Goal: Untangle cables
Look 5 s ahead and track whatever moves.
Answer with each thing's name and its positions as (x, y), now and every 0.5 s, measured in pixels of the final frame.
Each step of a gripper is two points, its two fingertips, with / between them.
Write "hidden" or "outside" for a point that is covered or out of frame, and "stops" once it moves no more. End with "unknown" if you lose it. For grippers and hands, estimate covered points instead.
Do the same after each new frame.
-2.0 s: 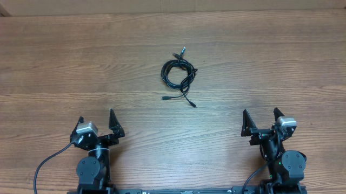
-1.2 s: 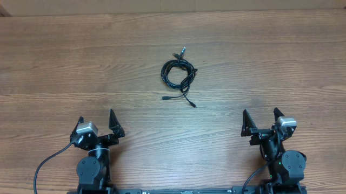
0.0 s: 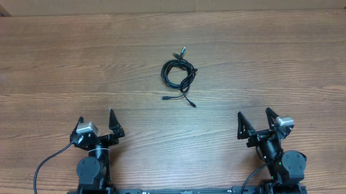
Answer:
tangled black cable bundle: (180, 75) (180, 75) (180, 75) (180, 75) (180, 75) (180, 75) (180, 75) (180, 75) (177, 62) (174, 48) (173, 49)
robot's left gripper: (83, 118)/(111, 111) (83, 118)/(111, 111) (84, 117)/(112, 111) (88, 99)/(119, 97) (149, 34)/(164, 42) (144, 51)/(170, 52) (160, 65)/(183, 68) (187, 64)/(207, 69) (190, 77)/(193, 78) (182, 57)/(182, 57) (175, 34)/(175, 34)
robot's right gripper: (240, 113)/(265, 108) (245, 86)/(272, 85) (228, 59)/(252, 65) (213, 68)/(241, 66) (205, 52)/(232, 50) (207, 50)/(236, 50) (214, 57)/(244, 57) (230, 51)/(257, 56) (234, 54)/(261, 60) (233, 54)/(261, 59) (225, 52)/(249, 55)

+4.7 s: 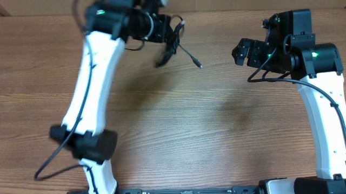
tangled black cable bundle: (173, 43) (172, 54) (171, 70) (169, 88) (169, 88) (169, 88) (169, 88) (179, 76) (189, 63) (195, 57) (204, 50)
robot's left gripper: (172, 32)/(172, 32) (176, 35)/(177, 35) (154, 33)/(178, 29) (130, 35)/(161, 34) (106, 45)/(141, 43) (103, 50)/(138, 49) (102, 52)/(137, 51) (101, 54)/(137, 54) (102, 52)/(137, 52) (102, 53)/(137, 53) (101, 54)/(137, 55)
robot's right gripper: (233, 53)/(261, 59) (212, 46)/(231, 44) (208, 49)/(224, 45) (182, 70)/(202, 66) (166, 85)/(182, 80) (170, 84)/(181, 80) (169, 81)/(181, 76) (178, 82)/(178, 82) (189, 38)/(189, 38) (198, 33)/(198, 33) (215, 13)/(215, 13)

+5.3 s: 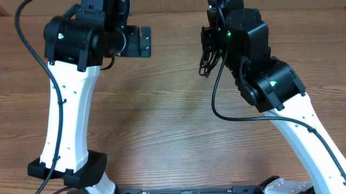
tangled black cable bundle: (210, 56) (208, 51) (212, 54) (212, 57) (207, 54) (171, 82) (168, 85) stops
robot's left gripper: (117, 41)/(151, 41) (153, 45)/(179, 45) (186, 42)/(204, 45) (194, 43)/(206, 44) (188, 54)/(207, 58) (149, 57)/(169, 60) (139, 51)/(165, 54) (83, 41)/(121, 37) (83, 48)/(121, 44) (83, 52)/(120, 49) (83, 53)/(120, 51)
robot's right gripper: (209, 14)/(209, 14) (219, 11)/(219, 11) (223, 14)/(223, 14) (221, 17)/(221, 17) (221, 16)/(221, 16) (245, 16)/(245, 16) (201, 40)/(234, 32) (194, 54)/(218, 66) (182, 67)/(205, 71) (171, 65)/(194, 66) (185, 69)/(202, 58)

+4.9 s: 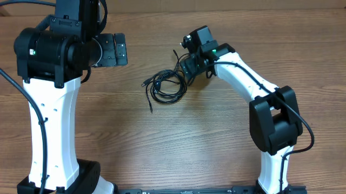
tangled black cable bundle: (168, 85) (168, 85) (171, 81) (174, 76) (207, 58) (216, 55) (215, 54) stops
robot's left gripper: (83, 53)/(120, 51) (82, 53)/(120, 51) (82, 53)/(120, 51) (84, 54)/(122, 53) (113, 52)/(145, 54) (151, 60)/(174, 65) (121, 43)/(153, 47) (110, 55)/(144, 58) stops
robot's right gripper: (185, 69)/(202, 59) (182, 72)/(197, 60) (184, 70)/(191, 65) (192, 68)/(192, 68) (200, 35)/(200, 35) (206, 32)/(209, 31) (208, 40)/(226, 37) (187, 47)/(199, 39) (198, 44)/(209, 35) (201, 45)/(211, 36) (203, 45)/(204, 44)

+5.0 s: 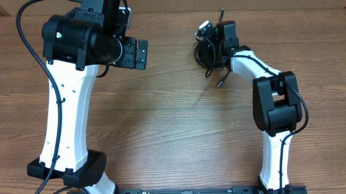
tangled black cable bundle: (213, 53) (208, 51) (215, 54) (215, 50) (219, 53) (216, 52) (219, 49) (222, 47) (220, 46) (219, 49) (219, 51)
robot's left gripper: (110, 55)/(144, 58) (118, 51)/(151, 54) (163, 56)/(189, 63) (185, 53)/(207, 69) (189, 48)/(209, 66) (185, 40)/(205, 57) (188, 26)/(210, 39) (189, 34)/(215, 35) (185, 36)/(209, 23) (203, 41)/(212, 20) (208, 52)/(214, 33)
robot's right gripper: (203, 45)/(204, 44) (208, 26)/(208, 26) (222, 19)/(222, 19) (222, 20)/(222, 20) (223, 19)/(223, 19) (225, 18)/(225, 18) (227, 18)/(227, 18) (227, 18)/(227, 18) (227, 18)/(227, 18) (228, 18)/(228, 18) (233, 18)/(233, 18)

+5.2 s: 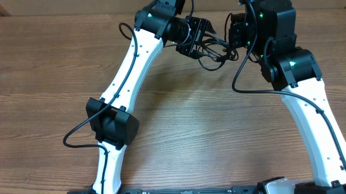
tangled black cable bundle: (220, 51) (221, 51) (196, 62) (168, 69) (167, 55) (173, 53) (173, 52) (173, 51) (174, 52) (176, 54) (177, 54)
robot's left gripper: (208, 53)/(215, 34) (207, 55)/(214, 34) (212, 53)/(212, 52) (164, 60)/(164, 60) (158, 39)/(168, 26) (140, 20)/(171, 15) (92, 31)/(131, 24) (90, 49)/(128, 44) (90, 54)/(128, 49) (90, 54)/(129, 49) (96, 54)/(133, 48)
robot's right gripper: (233, 18)/(233, 18) (233, 19)/(233, 19) (236, 21)/(236, 21) (285, 4)/(285, 4) (243, 23)/(260, 21) (221, 35)/(248, 31) (172, 34)/(193, 23) (171, 46)/(184, 41) (178, 51)/(182, 50) (191, 58)/(191, 58) (186, 30)/(214, 27)

